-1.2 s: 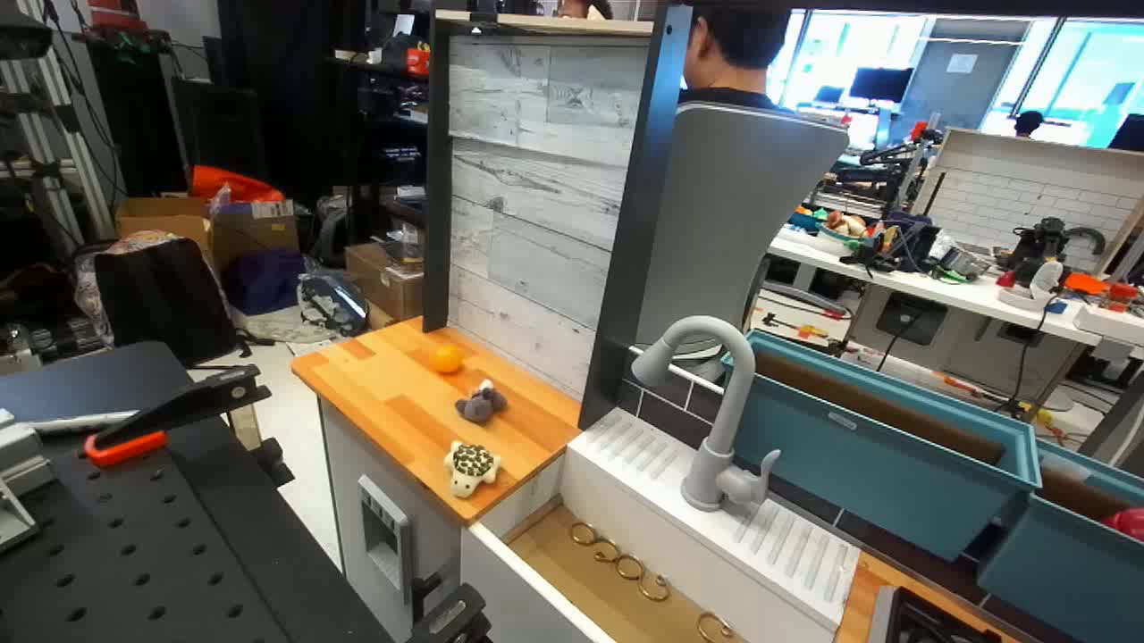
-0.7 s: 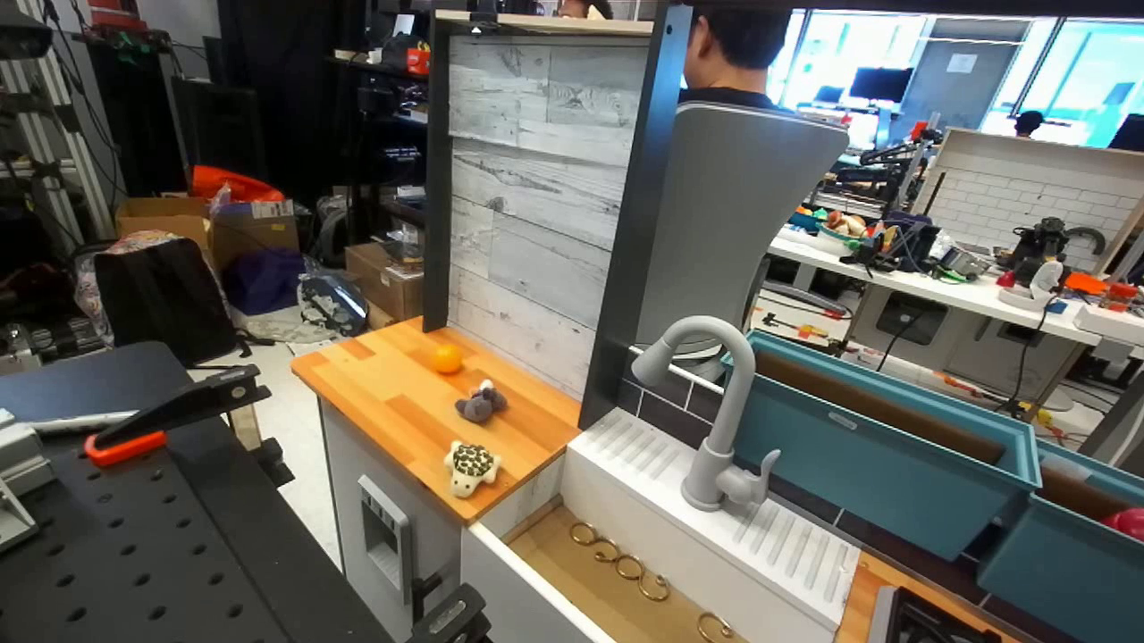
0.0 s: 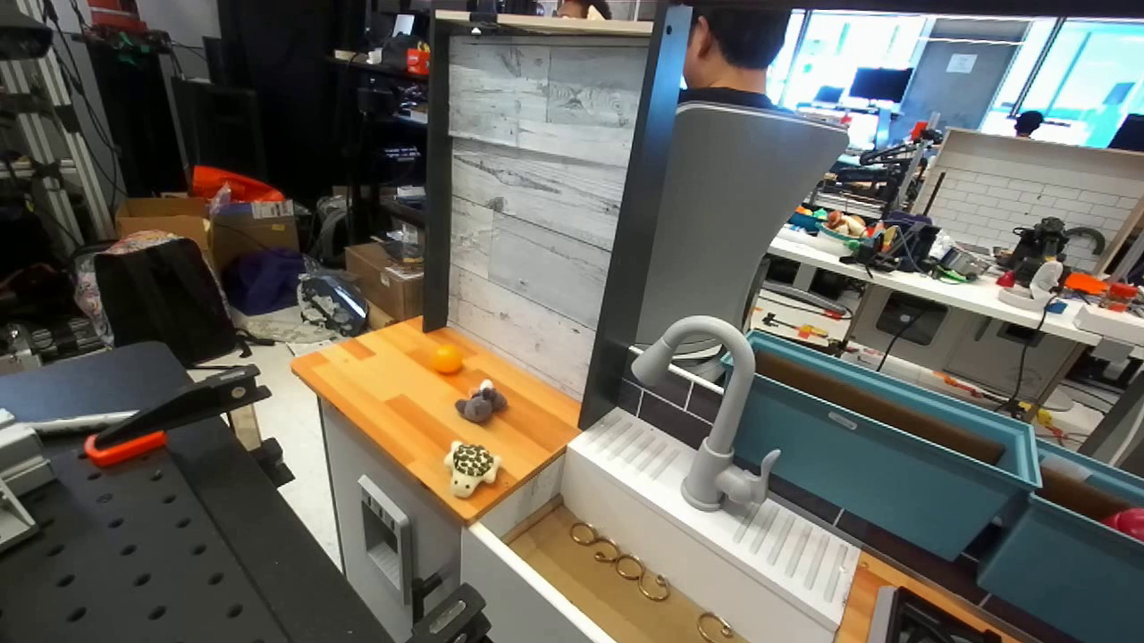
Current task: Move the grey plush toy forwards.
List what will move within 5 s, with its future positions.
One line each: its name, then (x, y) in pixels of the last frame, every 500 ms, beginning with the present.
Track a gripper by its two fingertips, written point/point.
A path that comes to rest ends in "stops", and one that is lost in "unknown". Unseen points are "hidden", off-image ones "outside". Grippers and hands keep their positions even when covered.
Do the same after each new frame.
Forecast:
grey plush toy: (481, 404) (481, 404) (481, 404) (481, 404) (481, 404) (481, 404) (481, 404) (460, 398) (426, 387) (391, 377) (371, 377)
gripper: outside outside/(650, 2) (585, 211)/(499, 206) (532, 319)/(465, 308) (517, 366)/(459, 351) (508, 390)/(455, 372) (505, 409)/(457, 391) (490, 406)/(470, 399) (457, 384)/(449, 381) (404, 384)/(395, 382) (382, 378)/(373, 376)

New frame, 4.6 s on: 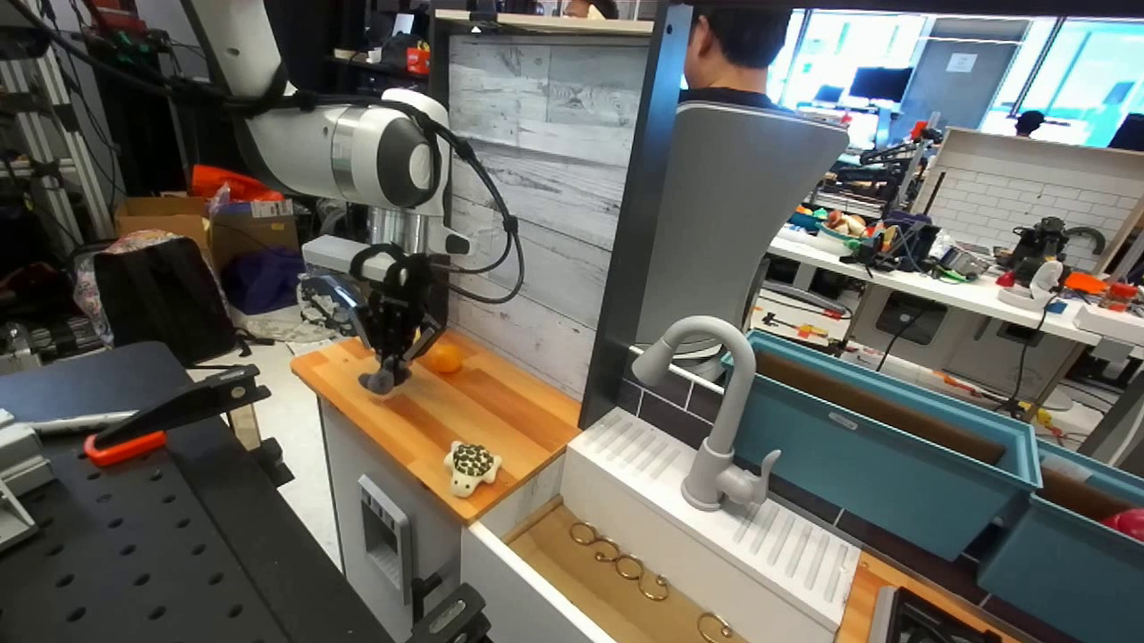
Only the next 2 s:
gripper: (398, 383)/(390, 381) (378, 379)/(369, 377) (391, 386)/(352, 376) (402, 374)/(341, 362) (436, 305)/(375, 293)

